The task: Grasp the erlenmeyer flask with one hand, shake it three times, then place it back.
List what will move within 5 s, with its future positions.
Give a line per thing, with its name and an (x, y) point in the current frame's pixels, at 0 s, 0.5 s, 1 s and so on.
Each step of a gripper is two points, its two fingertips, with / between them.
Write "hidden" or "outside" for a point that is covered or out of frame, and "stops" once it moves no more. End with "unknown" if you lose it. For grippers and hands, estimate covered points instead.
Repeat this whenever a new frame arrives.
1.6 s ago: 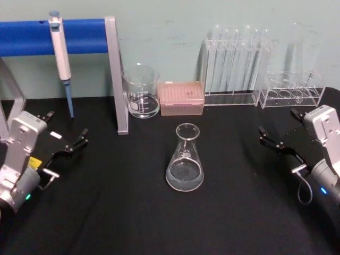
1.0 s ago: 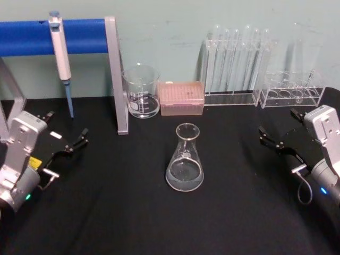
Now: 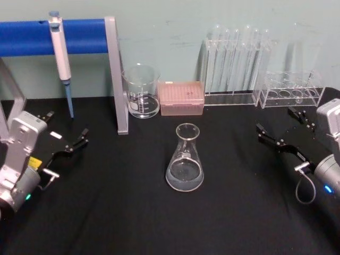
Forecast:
robot's right gripper: (261, 128)/(291, 111) (242, 144)/(268, 126) (217, 156)/(240, 135) (205, 159)/(226, 137) (194, 156)/(215, 134) (182, 153)/(204, 131) (177, 152)/(199, 129) (174, 151)/(195, 128) (173, 150)/(194, 128) (173, 150)/(194, 128) (177, 145)/(190, 131)

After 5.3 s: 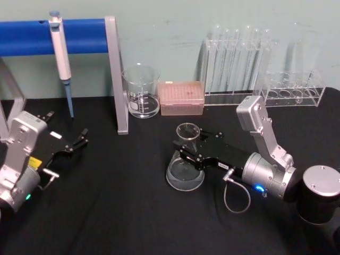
glass erlenmeyer flask: (186, 160) (191, 146) (205, 126) (212, 118) (209, 121) (200, 127) (190, 135) (180, 144) (184, 141) (204, 127) (219, 122)
robot's right gripper: (178, 143)/(188, 133) (186, 127)/(197, 118) (202, 103)/(215, 94) (209, 97)/(222, 88) (211, 99)/(224, 90) (202, 104)/(214, 95) (184, 116)/(196, 106) (173, 126)/(184, 114) (177, 123)/(187, 111) (203, 106)/(215, 97) (221, 100)/(234, 92)

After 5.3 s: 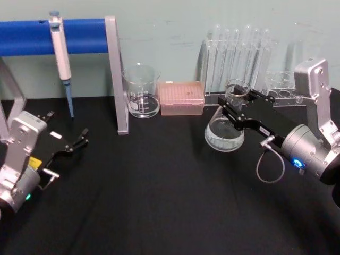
glass erlenmeyer flask: (227, 118) (216, 124) (197, 135) (184, 146) (176, 155) (179, 152) (197, 136) (216, 123) (227, 118) (229, 118) (219, 123)
robot's right gripper: (224, 99)/(237, 91) (213, 104)/(225, 95) (192, 116)/(204, 106) (177, 128)/(187, 116) (167, 140)/(176, 126) (170, 136)/(179, 123) (191, 117)/(202, 106) (214, 103)/(226, 93) (224, 99)/(237, 91) (227, 98)/(240, 90) (216, 102)/(229, 93)

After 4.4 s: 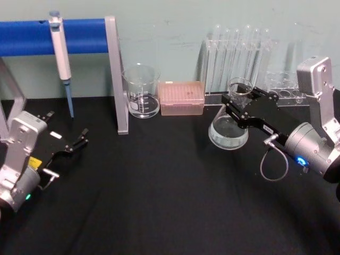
glass erlenmeyer flask: (231, 117) (221, 122) (211, 127) (200, 133) (199, 136) (197, 139) (196, 142) (196, 148) (196, 154) (197, 158) (196, 161)
robot's right gripper: (228, 98)/(241, 90) (219, 100)/(232, 92) (203, 108)/(215, 99) (194, 115)/(206, 104) (192, 120)/(202, 109) (191, 121)/(201, 110) (190, 123)/(200, 113) (189, 131)/(199, 120) (189, 137)/(199, 126) (189, 141)/(199, 131) (189, 144)/(198, 134)

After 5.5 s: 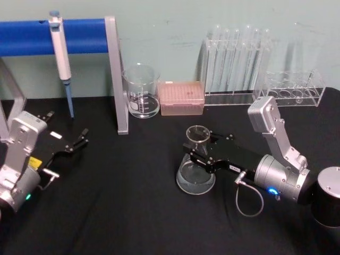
robot's right gripper: (188, 146)/(198, 136) (189, 147)/(198, 137) (188, 148)/(199, 137) (184, 154)/(204, 132) (183, 154)/(204, 131) (193, 158)/(214, 134) (207, 160)/(226, 135) (217, 156)/(236, 131) (231, 133)/(255, 112) (238, 121)/(266, 105) (238, 122)/(265, 106)

